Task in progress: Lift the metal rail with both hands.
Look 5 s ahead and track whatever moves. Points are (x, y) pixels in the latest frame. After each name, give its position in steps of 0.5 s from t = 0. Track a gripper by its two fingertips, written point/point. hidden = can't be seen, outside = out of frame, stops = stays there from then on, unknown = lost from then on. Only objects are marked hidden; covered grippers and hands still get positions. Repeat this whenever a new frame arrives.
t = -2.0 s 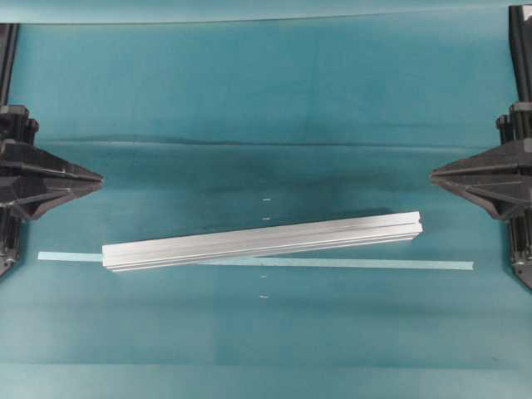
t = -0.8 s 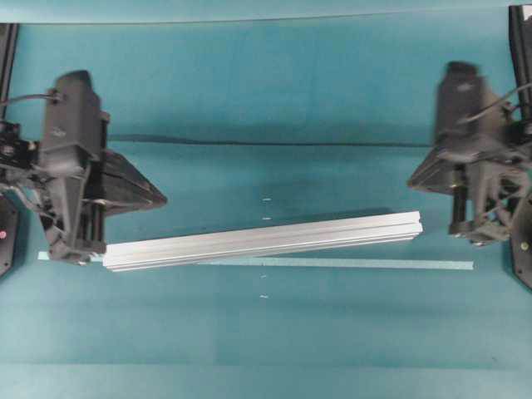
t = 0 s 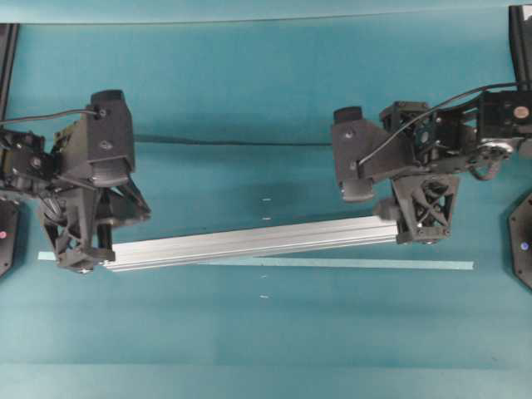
silver metal rail: (263, 241) (263, 241) (263, 241) (263, 241) (263, 241) (263, 241) (263, 241) (262, 238) (256, 225) (251, 202) (248, 173)
robot's left gripper: (157, 205)/(158, 223) (157, 198)/(166, 256) (172, 214)/(182, 268) (177, 220)/(186, 273) (178, 225)/(187, 276) (179, 230)/(187, 279) (187, 249)/(189, 269) (187, 249)/(190, 269) (177, 235)/(180, 257) (158, 206)/(162, 230) (150, 164)/(154, 190)
robot's right gripper: (373, 217)/(366, 177) (367, 230)/(356, 172) (373, 243)/(361, 188) (370, 251)/(357, 198) (363, 254)/(352, 202) (366, 259)/(355, 209) (363, 246)/(359, 226) (363, 246)/(358, 226) (368, 229)/(363, 206) (377, 207)/(372, 181) (383, 199)/(385, 171)

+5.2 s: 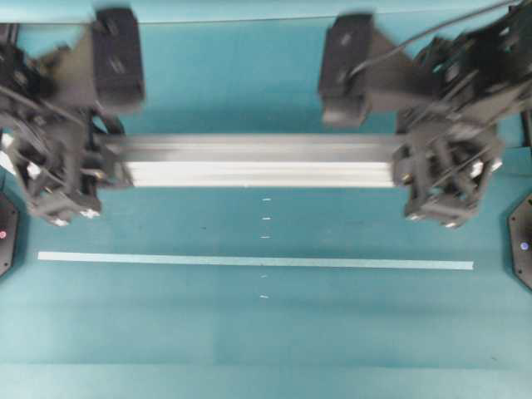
silver metal rail: (247, 160) (258, 136) (264, 126) (271, 144) (270, 167) (268, 190) (267, 212) (266, 226) (266, 241) stops
robot's left gripper: (144, 145)/(149, 173) (148, 115)/(153, 146) (156, 104)/(161, 136) (168, 124)/(173, 153) (180, 164)/(184, 189) (189, 182)/(192, 205) (189, 200)/(194, 221) (185, 217)/(189, 237) (188, 229)/(192, 249) stops
robot's right gripper: (385, 187)/(388, 157) (414, 168)/(416, 135) (421, 163)/(423, 130) (415, 171)/(419, 140) (393, 201)/(397, 175) (379, 220)/(382, 196) (369, 230)/(371, 208) (364, 246)/(365, 224) (364, 260)/(365, 238) (360, 262)/(361, 241) (358, 262)/(359, 241)

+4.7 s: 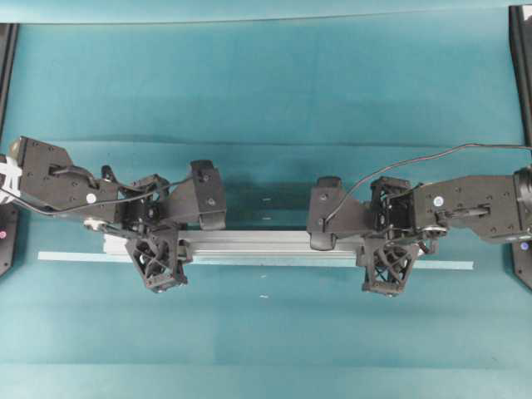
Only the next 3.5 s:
robot's left gripper: (190, 231)/(193, 251) (190, 232)/(193, 251) (193, 228)/(199, 257) (192, 213)/(204, 259) (194, 215)/(204, 263) (186, 205)/(192, 258) (176, 181)/(174, 243) (148, 148)/(142, 218)
robot's right gripper: (359, 262)/(360, 241) (357, 262)/(358, 241) (354, 270)/(357, 235) (352, 280)/(357, 228) (345, 277)/(350, 224) (337, 260)/(345, 204) (359, 225)/(363, 163) (420, 184)/(419, 117)

